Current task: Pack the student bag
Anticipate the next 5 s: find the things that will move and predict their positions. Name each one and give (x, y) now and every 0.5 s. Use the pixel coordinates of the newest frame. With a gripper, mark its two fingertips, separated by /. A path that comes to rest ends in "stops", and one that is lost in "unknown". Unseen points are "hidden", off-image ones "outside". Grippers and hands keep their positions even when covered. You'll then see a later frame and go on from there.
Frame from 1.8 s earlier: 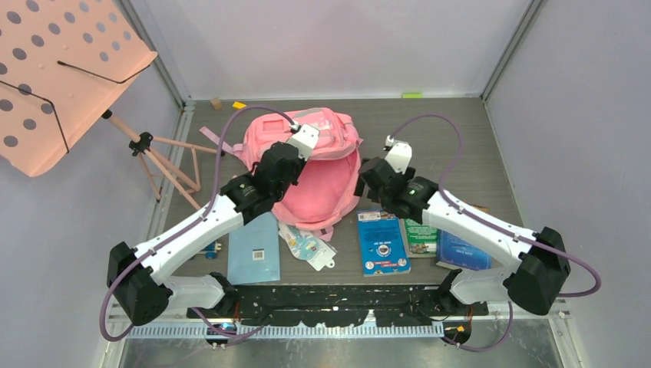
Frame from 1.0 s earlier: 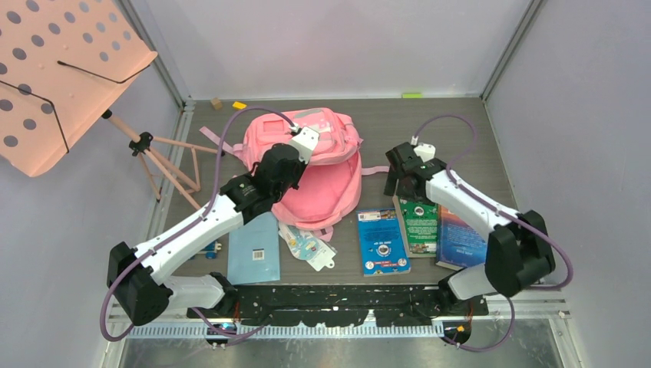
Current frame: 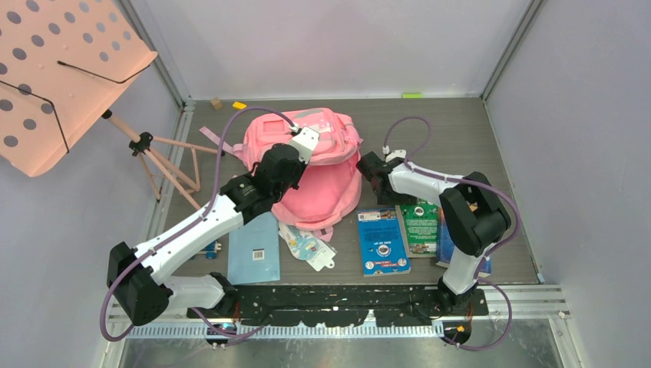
green and red book: (419, 225) (420, 225) (413, 210) (392, 234) (385, 240) (385, 239) (390, 244) (392, 251) (364, 233) (337, 214) (325, 193)
robot's right gripper: (395, 202)/(415, 202) (408, 198)/(411, 198) (405, 169)/(411, 169) (377, 202)/(382, 202) (367, 212)/(372, 212) (375, 207)/(381, 207) (376, 212)/(394, 210) (383, 222)/(391, 221) (378, 203)/(384, 204) (355, 189)/(358, 193) (339, 167)/(341, 171)

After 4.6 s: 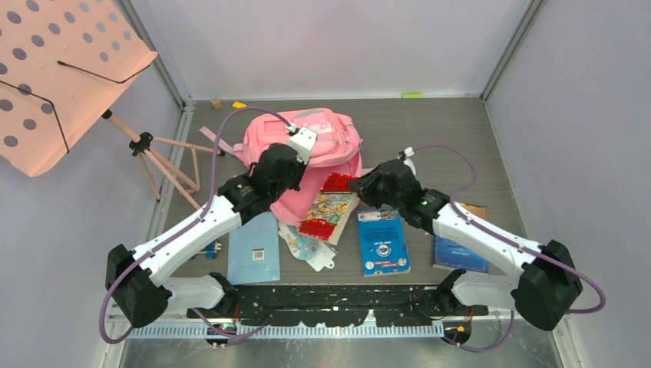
green and red book: (331, 208) (324, 189) (317, 171) (314, 162) hidden hidden (317, 158) stops
robot's right gripper: (349, 186)/(352, 189) (338, 164)/(341, 169) (335, 155)/(337, 159) (332, 147)/(333, 151) (330, 143)/(331, 147) (329, 147)/(338, 160) (333, 163)/(347, 177) (380, 179)/(402, 194) (393, 222)/(418, 236) (387, 253)/(415, 264) (381, 259)/(406, 270)

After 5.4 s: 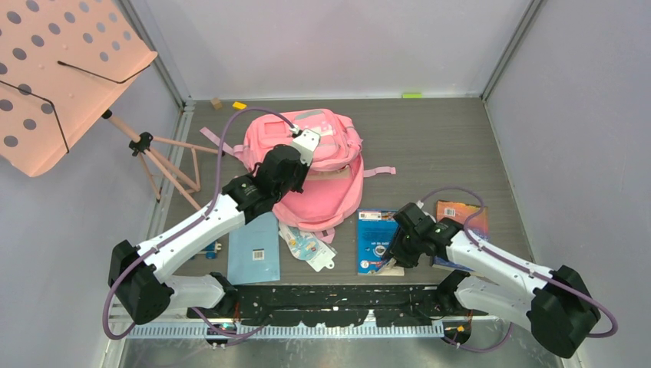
bright blue book: (380, 242) (392, 235) (410, 173) (373, 147) (346, 146) (342, 146) (338, 150) (338, 148) (340, 141) (339, 138) (337, 136)
robot's left gripper: (301, 169)/(302, 169) (301, 169)/(302, 169) (296, 157)/(324, 170) (321, 167)/(344, 173) (325, 171)/(341, 172) (325, 170)/(328, 170) (324, 174)/(327, 174) (326, 171)/(328, 173) (326, 167)/(328, 170) stops
robot's right gripper: (385, 259)/(393, 264) (393, 248)/(398, 251) (406, 193)/(411, 196) (376, 171)/(381, 171) (354, 172)/(358, 171) (355, 166)/(376, 167) (356, 156)/(375, 159) (342, 152)/(353, 152) (341, 151)/(345, 150) (335, 154)/(336, 151) (328, 154)/(328, 150)

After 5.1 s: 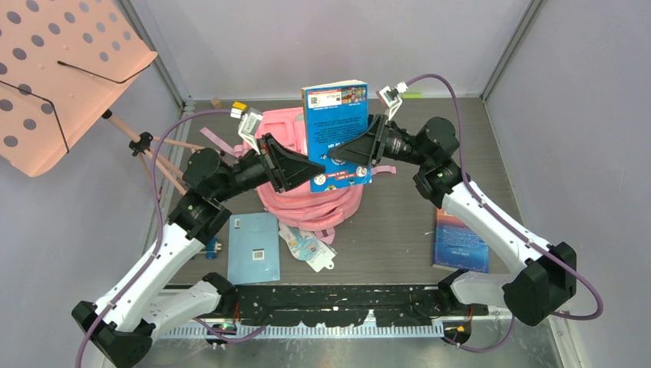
bright blue book: (337, 136) (339, 138) (354, 145) (395, 154) (408, 160) (409, 166) (409, 169) (407, 172) (395, 184) (367, 193) (337, 178)
robot's left gripper: (323, 163)/(325, 166) (319, 162)/(322, 165) (309, 160)/(326, 173) (301, 178)/(320, 195) (307, 199)/(319, 214) (309, 204)/(317, 214) (313, 208)/(321, 218) (311, 207)/(313, 209) (313, 175)/(314, 176) (311, 160)/(312, 161) (313, 164)/(314, 164)
robot's right gripper: (327, 154)/(327, 150) (332, 155)/(332, 153) (344, 156)/(350, 157) (392, 161)/(401, 166) (399, 170)/(409, 175) (399, 173)/(409, 178) (399, 176)/(409, 181) (398, 179)/(407, 185) (390, 191)/(398, 198) (355, 206)/(362, 213) (330, 177)/(336, 184)

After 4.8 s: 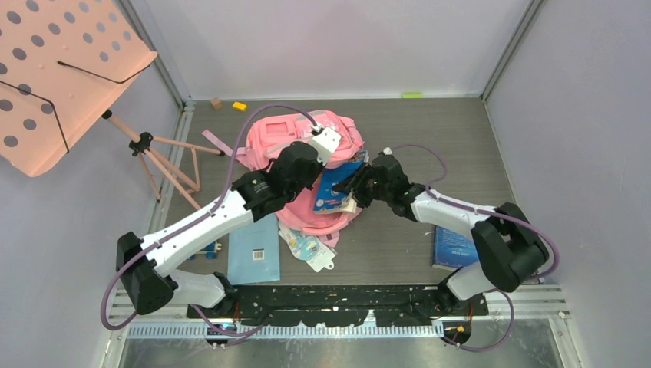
bright blue book: (340, 185) (332, 163) (323, 154) (323, 152) hidden hidden (324, 151) stops
robot's right gripper: (335, 188)/(341, 195) (322, 161)/(326, 168) (320, 153)/(326, 164) (327, 154)/(335, 167) (323, 157)/(326, 161) (326, 159)/(332, 166) (361, 169)/(382, 183) (459, 191)/(476, 217) (476, 220)/(487, 248) (452, 208)/(461, 236) (456, 211)/(469, 238)

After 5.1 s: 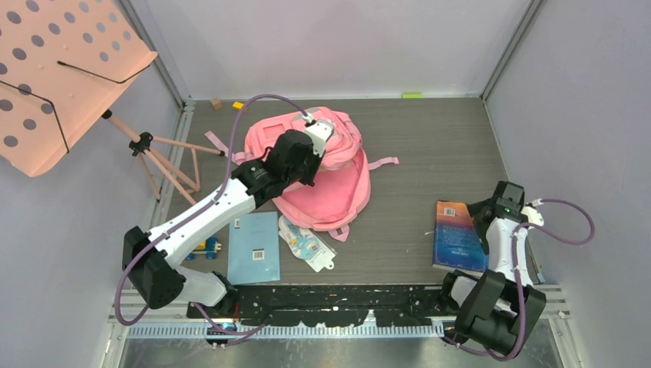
orange and dark blue book: (461, 238) (456, 236) (438, 226) (418, 211) (415, 204) (417, 204) (418, 191) (386, 167) (358, 162) (344, 167) (330, 171)
robot's left gripper: (315, 166)/(316, 166) (315, 166)/(316, 166) (318, 169)/(319, 169) (318, 182)/(319, 183) (315, 183)/(316, 183) (306, 181)/(324, 189) (316, 184)/(339, 192) (324, 180)/(345, 180) (315, 180)/(334, 177) (320, 181)/(324, 179) (314, 185)/(318, 184)
robot's right gripper: (472, 217)/(484, 246) (481, 223)/(488, 252) (448, 215)/(454, 242) (427, 210)/(437, 233) (427, 212)/(428, 213) (433, 205)/(435, 209) (434, 186)/(437, 191) (410, 162)/(413, 165) (368, 155)/(370, 156) (357, 154)/(359, 155) (354, 153)/(365, 159)

